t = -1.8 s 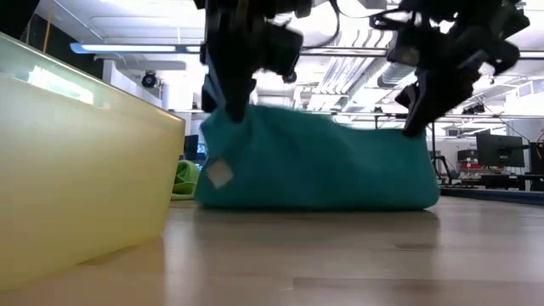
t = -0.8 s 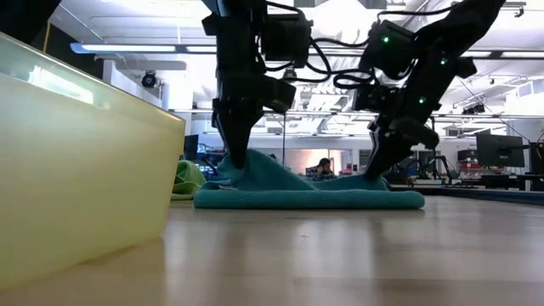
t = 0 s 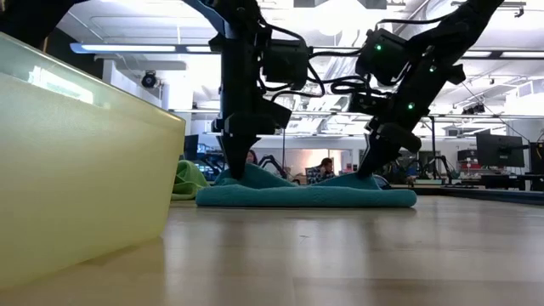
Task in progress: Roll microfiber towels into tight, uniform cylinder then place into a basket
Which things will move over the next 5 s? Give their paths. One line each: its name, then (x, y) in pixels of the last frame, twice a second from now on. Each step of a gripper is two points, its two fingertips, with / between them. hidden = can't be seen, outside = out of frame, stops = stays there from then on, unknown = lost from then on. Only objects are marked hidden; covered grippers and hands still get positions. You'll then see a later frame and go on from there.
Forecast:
teal microfiber towel: (303, 191) (303, 191) (302, 192) (299, 193) (300, 193) (305, 195) (309, 196) (316, 197) (321, 197) stops
robot's left gripper: (236, 179)/(236, 179) (237, 179)/(237, 179) (237, 179)/(237, 179) (237, 179)/(238, 179) (237, 178)/(238, 179) (214, 174)/(216, 178) (248, 181)/(250, 181) (231, 196)/(234, 194) (265, 170)/(267, 169) (262, 184)/(265, 185) (248, 203)/(252, 203)
robot's right gripper: (358, 176)/(358, 176) (358, 176)/(358, 176) (358, 175)/(358, 175) (356, 168)/(356, 167) (361, 199)/(361, 197) (362, 204)/(362, 200) (367, 205)/(367, 201) (370, 205)/(371, 201) (373, 199)/(373, 196) (384, 183)/(387, 183) (391, 199)/(394, 196)

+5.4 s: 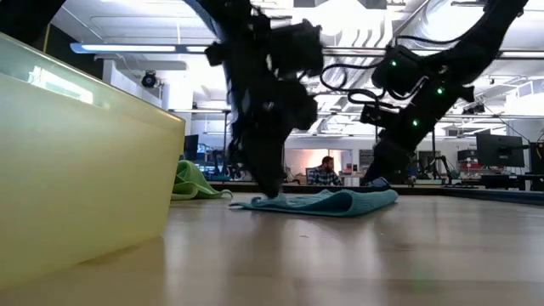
teal microfiber towel: (320, 203) (325, 204) (330, 205) (340, 205) (354, 206) (357, 206) (357, 206) (359, 205) (362, 203) (360, 200) (357, 193)
robot's left gripper: (275, 194)/(279, 191) (289, 176)/(292, 175) (280, 207)/(284, 207) (302, 192)/(306, 191) (271, 183)/(262, 184) (295, 175)/(270, 182) (302, 191)/(274, 201) (312, 206)/(292, 215) (305, 213)/(302, 215) (306, 215)/(305, 215) (306, 199)/(306, 199)
robot's right gripper: (364, 180)/(366, 176) (376, 188)/(379, 188) (380, 192)/(380, 188) (368, 177)/(368, 175) (397, 168)/(386, 168) (439, 157)/(413, 157) (449, 149)/(419, 148) (453, 183)/(419, 176) (439, 206)/(411, 197) (428, 202)/(420, 200) (425, 190)/(425, 190)

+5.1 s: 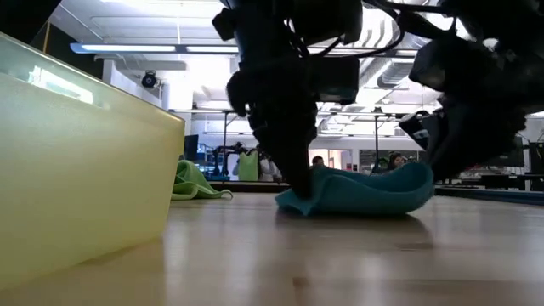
teal microfiber towel: (356, 191) (351, 191) (352, 193) (360, 202) (361, 204) (355, 204) (355, 201) (355, 198) (349, 196) stops
robot's left gripper: (306, 196)/(306, 196) (302, 195)/(303, 195) (290, 193)/(293, 193) (278, 183)/(273, 184) (315, 176)/(313, 179) (314, 185)/(303, 191) (298, 212)/(293, 220) (289, 200)/(289, 201) (282, 192)/(282, 193) (262, 184)/(263, 188) (326, 135)/(331, 137)
robot's right gripper: (420, 181)/(420, 181) (418, 193)/(418, 193) (416, 192)/(416, 192) (455, 191)/(437, 194) (447, 206)/(423, 200) (440, 232)/(421, 226) (432, 231)/(427, 229) (432, 213)/(432, 213) (406, 195)/(406, 195) (404, 203)/(404, 203) (404, 203)/(404, 203)

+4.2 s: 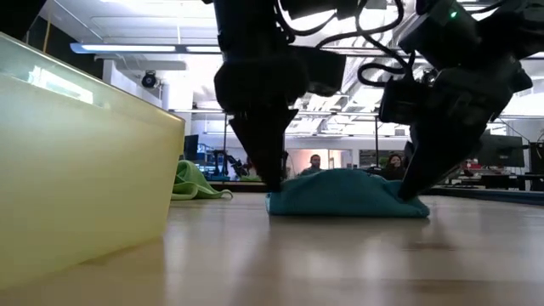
robot's left gripper: (272, 188)/(273, 190) (277, 168)/(280, 170) (315, 169)/(320, 173) (292, 207)/(294, 210) (292, 210)/(295, 213) (292, 212)/(294, 214) (291, 212)/(293, 215) (291, 212)/(293, 215) (273, 194)/(271, 197) (312, 178)/(309, 188) (286, 205)/(282, 216)
robot's right gripper: (400, 197)/(400, 197) (404, 203)/(404, 203) (407, 205)/(407, 205) (406, 203)/(404, 205) (456, 139)/(436, 154) (417, 198)/(402, 197) (427, 196)/(402, 195) (415, 211)/(397, 203) (416, 218)/(403, 213) (415, 218)/(404, 213) (412, 216)/(402, 212)

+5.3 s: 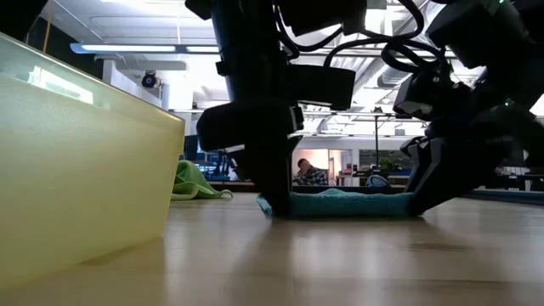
teal microfiber towel: (338, 204) (340, 197) (330, 197) (324, 197) (322, 197) (320, 197) (320, 197) (324, 196) (325, 196) (322, 200) (319, 198)
robot's left gripper: (285, 212)/(284, 215) (277, 207)/(277, 207) (275, 194)/(275, 194) (265, 202)/(265, 202) (257, 210)/(257, 210) (259, 210)/(259, 210) (262, 210)/(262, 210) (264, 209)/(265, 209) (265, 209)/(265, 209) (265, 209)/(266, 208) (239, 192)/(241, 188)
robot's right gripper: (413, 215)/(407, 214) (416, 215)/(415, 215) (393, 205)/(393, 206) (380, 200)/(381, 205) (387, 152)/(381, 159) (394, 181)/(381, 178) (384, 196)/(368, 187) (399, 189)/(383, 182) (390, 176)/(373, 171) (384, 216)/(369, 207) (385, 221)/(375, 215)

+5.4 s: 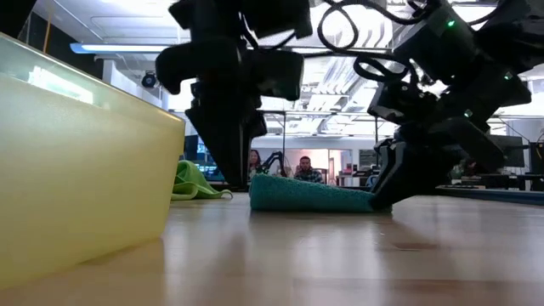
robot's left gripper: (241, 188)/(237, 186) (242, 172)/(238, 172) (248, 130)/(247, 129) (279, 154)/(278, 155) (279, 191)/(278, 196) (268, 202)/(269, 204) (266, 204)/(269, 204) (266, 204)/(270, 203) (272, 167)/(275, 161) (277, 149)/(276, 152) (285, 166)/(284, 173)
robot's right gripper: (381, 220)/(378, 219) (377, 214)/(377, 214) (368, 202)/(368, 202) (368, 202)/(368, 202) (366, 201)/(366, 201) (363, 171)/(360, 181) (369, 174)/(355, 171) (361, 208)/(351, 203) (364, 219)/(363, 218) (371, 204)/(370, 204) (368, 200)/(368, 201)

